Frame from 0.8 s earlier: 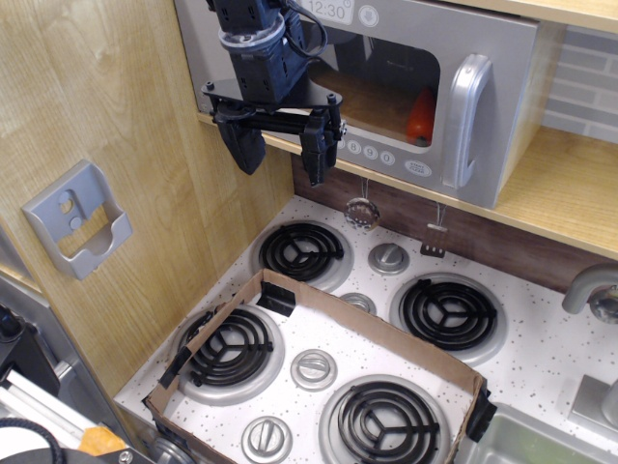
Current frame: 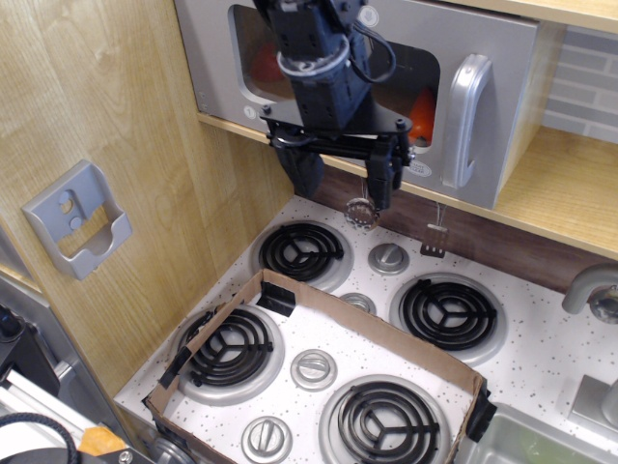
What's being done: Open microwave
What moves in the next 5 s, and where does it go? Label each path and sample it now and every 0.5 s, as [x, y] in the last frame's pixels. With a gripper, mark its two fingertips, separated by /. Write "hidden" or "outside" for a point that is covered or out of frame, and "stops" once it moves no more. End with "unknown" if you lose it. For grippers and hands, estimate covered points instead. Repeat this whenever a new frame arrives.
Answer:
gray microwave door: [353, 83] [353, 83] [353, 83] [353, 83] [353, 83] [349, 89] [342, 99] stops
black robot gripper: [309, 196]/[380, 209] [358, 182]/[433, 195] [384, 158]/[459, 172] [401, 134]/[475, 149] [422, 127]/[477, 140] [417, 148]/[459, 158] [388, 171]/[440, 182] [343, 224]/[422, 233] [411, 256]/[506, 273] [514, 247]/[584, 270] [566, 215]/[616, 241]

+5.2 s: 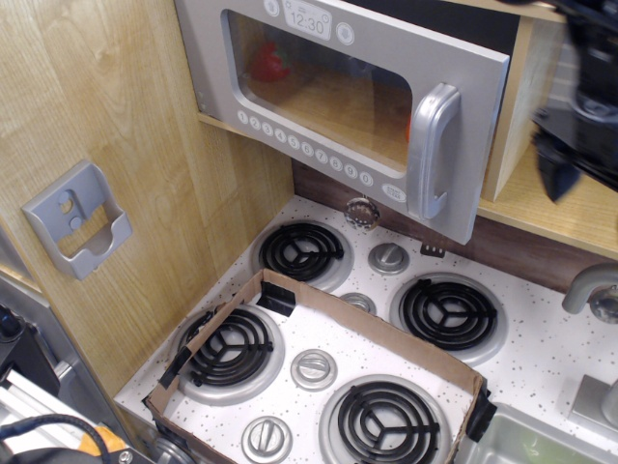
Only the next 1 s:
gray microwave door: [342, 101] [323, 116] [287, 141]
black robot gripper: [555, 201]/[616, 229] [493, 176]/[549, 215] [393, 233]/[459, 266]

